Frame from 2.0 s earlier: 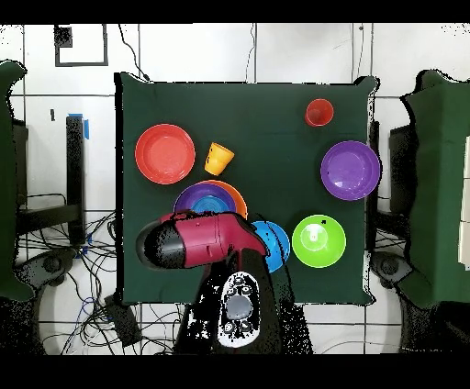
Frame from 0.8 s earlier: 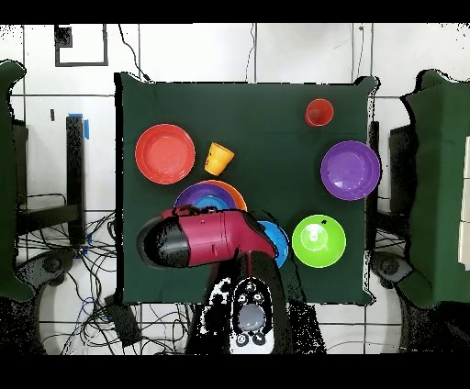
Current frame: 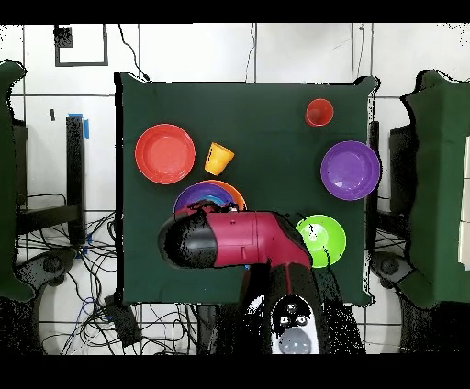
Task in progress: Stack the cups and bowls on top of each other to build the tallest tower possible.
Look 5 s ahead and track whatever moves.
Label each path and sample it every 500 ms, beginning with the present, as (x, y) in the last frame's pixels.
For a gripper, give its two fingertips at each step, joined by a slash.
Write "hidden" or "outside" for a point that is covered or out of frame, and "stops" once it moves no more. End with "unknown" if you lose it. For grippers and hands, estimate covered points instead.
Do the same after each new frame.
gripper: (213, 206)/(229, 206) (219, 209)/(236, 210) (222, 216)/(238, 216) (239, 218)/(256, 219) (253, 216)/(269, 217) (248, 213)/(265, 213) (248, 212)/(265, 212) (254, 214)/(270, 214) (263, 218)/(279, 217) stops

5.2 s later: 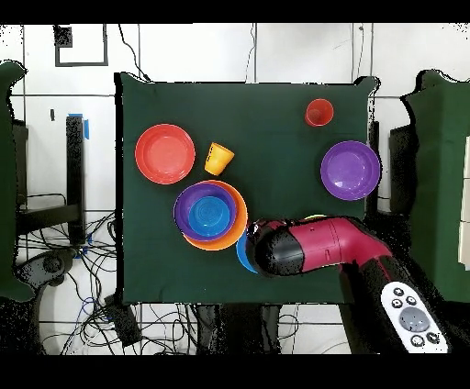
gripper: (264, 223)/(279, 222) (260, 229)/(275, 227) (256, 232)/(270, 229) (263, 224)/(278, 222) (272, 221)/(288, 219) (272, 217)/(288, 216) (280, 213)/(295, 212) (285, 210)/(300, 209) (284, 205)/(299, 204) (286, 200)/(301, 199) (291, 193)/(306, 192)

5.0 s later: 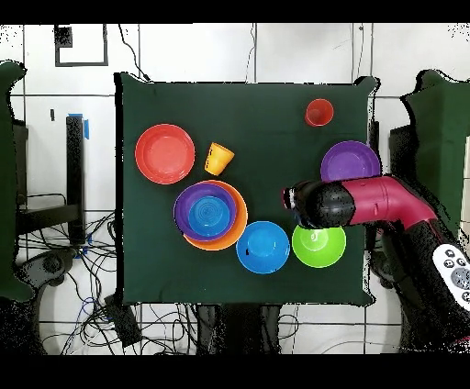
gripper: (292, 193)/(306, 192) (294, 195)/(309, 192) (293, 200)/(307, 198) (287, 206)/(300, 203) (294, 199)/(308, 196) (303, 192)/(318, 190) (301, 194)/(317, 192) (294, 201)/(310, 199) (297, 206)/(312, 204) (297, 202)/(312, 201) (303, 201)/(318, 201)

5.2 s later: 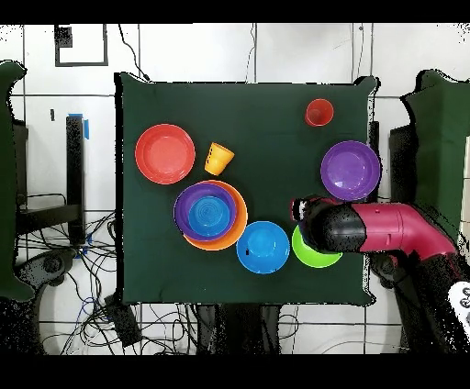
green bowl: (319, 241) (319, 241) (319, 241) (319, 241) (319, 241) (320, 241) (323, 242) (326, 244) (330, 243) (332, 243) (336, 242)
gripper: (303, 202)/(319, 202) (309, 205)/(324, 207) (311, 206)/(326, 208) (306, 211)/(321, 213) (293, 217)/(308, 218) (293, 226)/(307, 228) (295, 232)/(308, 234) (295, 235)/(307, 237) (303, 234)/(306, 235) (306, 236)/(308, 236) (309, 233)/(310, 233)

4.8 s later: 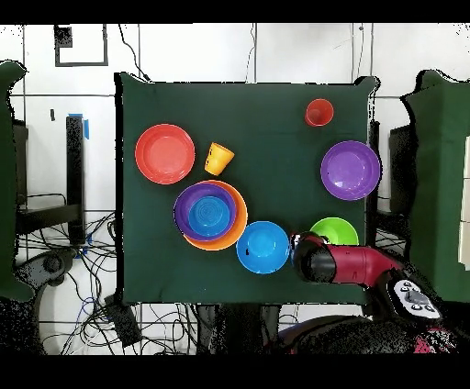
green bowl: (333, 243) (340, 240) (349, 231) (343, 225) (317, 219) (281, 214) (274, 213) (264, 214) (248, 217) (235, 219) (226, 221)
gripper: (306, 235)/(308, 235) (315, 230)/(315, 230) (322, 222)/(322, 222) (315, 215)/(315, 215) (287, 216)/(287, 216) (254, 214)/(254, 214) (250, 213)/(250, 213) (235, 214)/(235, 214) (221, 217)/(221, 217) (209, 218)/(209, 218) (198, 219)/(198, 219)

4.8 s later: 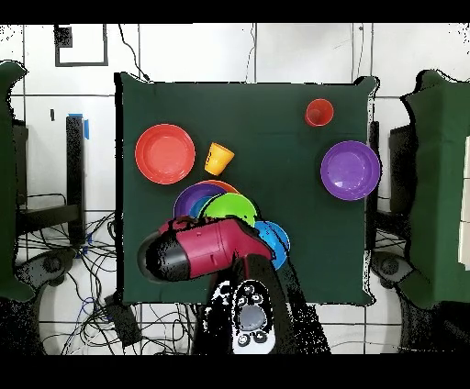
green bowl: (228, 221) (223, 222) (227, 222) (231, 223) (229, 225) (223, 226) (222, 228) (225, 231) (227, 233) (232, 229) (236, 226)
gripper: (201, 218)/(201, 218) (197, 218)/(197, 218) (201, 219)/(201, 219) (206, 219)/(206, 219) (205, 220)/(205, 220) (197, 222)/(197, 222) (196, 225)/(196, 225) (200, 226)/(202, 226) (198, 226)/(213, 226) (205, 226)/(210, 226) (208, 226)/(208, 226)

